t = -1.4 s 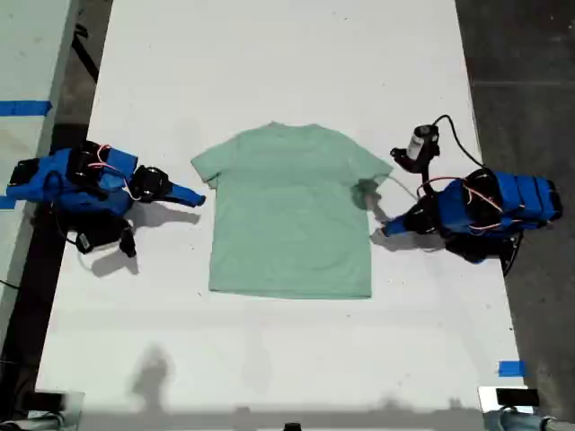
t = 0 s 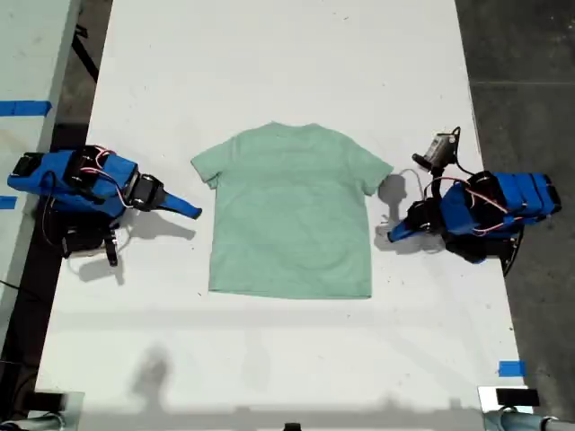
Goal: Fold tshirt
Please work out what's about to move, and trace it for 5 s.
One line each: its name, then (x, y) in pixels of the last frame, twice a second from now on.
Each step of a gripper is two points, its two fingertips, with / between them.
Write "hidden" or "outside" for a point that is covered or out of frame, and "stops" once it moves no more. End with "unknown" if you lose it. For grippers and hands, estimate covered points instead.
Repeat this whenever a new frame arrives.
mint green t-shirt: (291, 207) (291, 207) (291, 207) (291, 207) (291, 207) (302, 204) (313, 200) (307, 206) stops
robot's left gripper: (198, 221)/(198, 221) (204, 169)/(204, 169) (179, 127)/(179, 127) (187, 137)/(190, 137) (193, 140)/(198, 141) (196, 142)/(200, 142) (197, 142)/(201, 143) (200, 148)/(204, 149) (200, 145)/(206, 146) (214, 142)/(228, 144) (216, 153)/(231, 156)
robot's right gripper: (391, 238)/(390, 238) (404, 192)/(403, 192) (405, 142)/(401, 143) (404, 141)/(385, 146) (397, 168)/(379, 173) (397, 160)/(395, 160) (392, 130)/(390, 131) (321, 160)/(319, 161) (341, 151)/(321, 159) (376, 155)/(358, 161) (390, 159)/(375, 164)

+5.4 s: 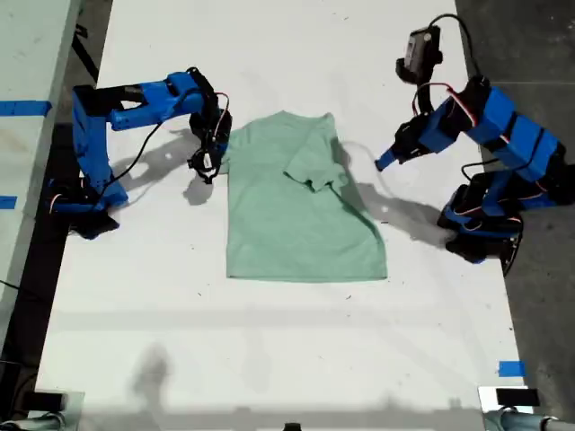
mint green t-shirt: (296, 201) (284, 194) (291, 198) (291, 198) (291, 198) (291, 198) (293, 199) (300, 200) (305, 201) (300, 201) (296, 200)
robot's left gripper: (218, 150)/(220, 151) (216, 128)/(216, 128) (284, 144)/(285, 145) (288, 125)/(308, 130) (246, 177)/(265, 183) (231, 196)/(251, 203) (230, 197)/(249, 204) (229, 196)/(249, 202) (229, 198)/(249, 204) stops
robot's right gripper: (398, 159)/(384, 163) (400, 161)/(388, 164) (406, 166)/(394, 169) (407, 173)/(395, 176) (396, 190)/(381, 195) (384, 215)/(367, 222) (376, 224)/(362, 229) (379, 225)/(378, 225) (375, 219)/(374, 219) (325, 235)/(314, 240) (332, 227)/(310, 239)

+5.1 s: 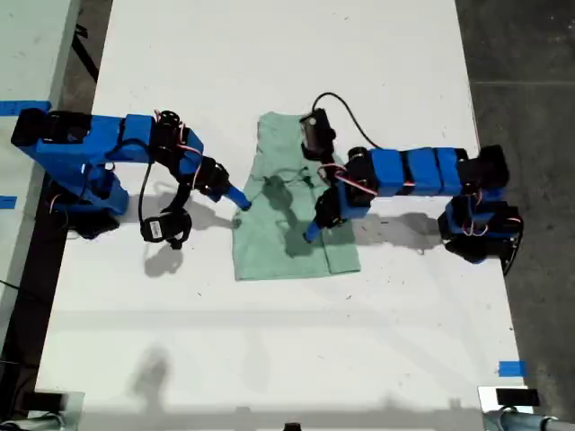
mint green t-shirt: (296, 200) (296, 200) (293, 201) (286, 203) (279, 205) (283, 202) stops
robot's left gripper: (221, 201)/(241, 207) (219, 232)/(238, 238) (227, 245)/(243, 249) (224, 243)/(224, 243) (214, 226)/(214, 226) (258, 239)/(258, 239) (255, 239)/(275, 244) (223, 215)/(245, 219) (227, 235)/(244, 237) (229, 259)/(246, 264) (229, 268)/(246, 274)
robot's right gripper: (336, 222)/(315, 234) (362, 216)/(342, 227) (364, 221)/(345, 230) (369, 223)/(350, 231) (373, 222)/(356, 230) (372, 223)/(355, 230) (373, 224)/(356, 231) (370, 225)/(353, 232) (350, 235)/(334, 243) (329, 253)/(313, 261) (330, 265)/(314, 273)

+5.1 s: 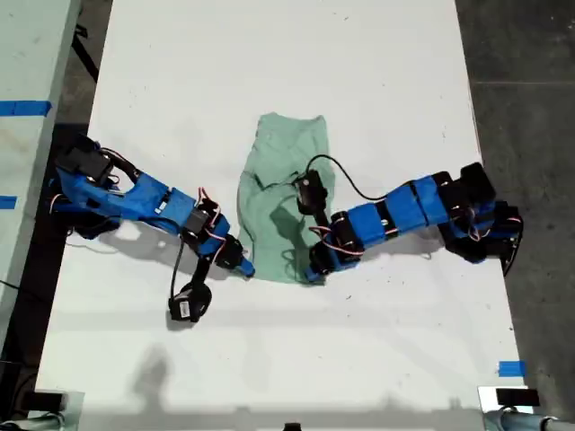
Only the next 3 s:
mint green t-shirt: (285, 201) (284, 204) (287, 207) (291, 200) (294, 193) stops
robot's left gripper: (229, 268)/(246, 274) (235, 273)/(236, 273) (241, 299)/(242, 299) (258, 263)/(258, 263) (272, 158)/(275, 159) (184, 30)/(200, 21) (203, 150)/(203, 150)
robot's right gripper: (329, 266)/(314, 274) (320, 273)/(318, 273) (333, 297)/(331, 298) (320, 253)/(318, 254) (327, 173)/(324, 175) (418, 117)/(392, 117) (405, 185)/(400, 184)

